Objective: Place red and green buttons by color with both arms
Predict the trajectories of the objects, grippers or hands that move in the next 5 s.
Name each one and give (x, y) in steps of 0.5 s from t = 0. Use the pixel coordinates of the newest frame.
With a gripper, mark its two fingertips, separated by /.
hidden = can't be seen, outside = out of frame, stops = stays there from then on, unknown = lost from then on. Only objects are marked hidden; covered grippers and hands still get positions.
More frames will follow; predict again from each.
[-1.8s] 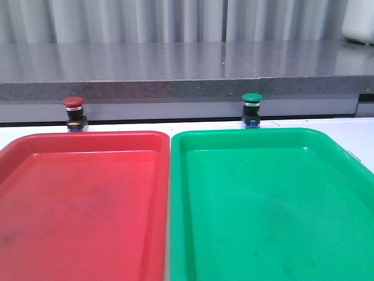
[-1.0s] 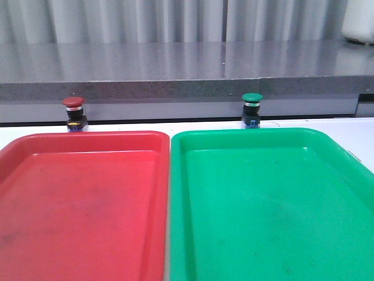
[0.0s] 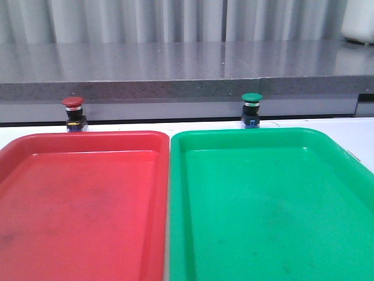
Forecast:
red push button: (75, 115) (75, 115) (75, 115) (75, 115) (75, 115) (75, 115) (74, 115) (68, 105) (51, 68) (45, 126) (44, 169)
robot's left gripper: outside outside outside outside outside/(42, 21) (45, 79)/(79, 81) (59, 110)/(91, 112) (68, 110)/(84, 111) (46, 46)/(64, 47) (36, 107)/(59, 109) (42, 161)/(63, 165)

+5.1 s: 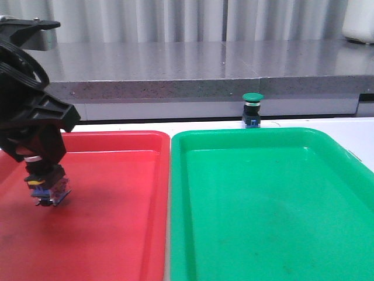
green push button: (252, 111) (252, 111) (252, 111) (252, 111) (252, 111) (252, 111) (252, 111) (252, 111) (252, 111) (253, 105) (255, 87)
robot's left gripper: (42, 164)/(64, 169) (39, 171)/(76, 178) outside outside outside outside stops
robot's right gripper: outside outside outside outside outside outside outside (266, 61)/(302, 60) (241, 94)/(272, 93) (241, 104)/(263, 104) (243, 95)/(262, 94)

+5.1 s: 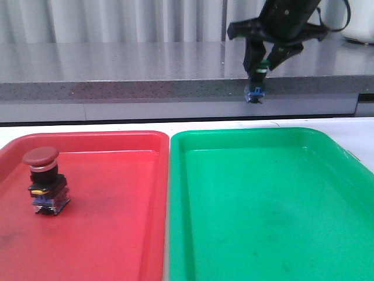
green push button: (256, 82) (271, 87) (287, 156) (285, 172) stops
robot's right gripper: (246, 71)/(266, 71) (256, 64)/(280, 64) (274, 141)/(302, 140) (270, 158)/(297, 157) (264, 157)/(304, 156) (305, 43)/(321, 44) outside outside outside outside outside

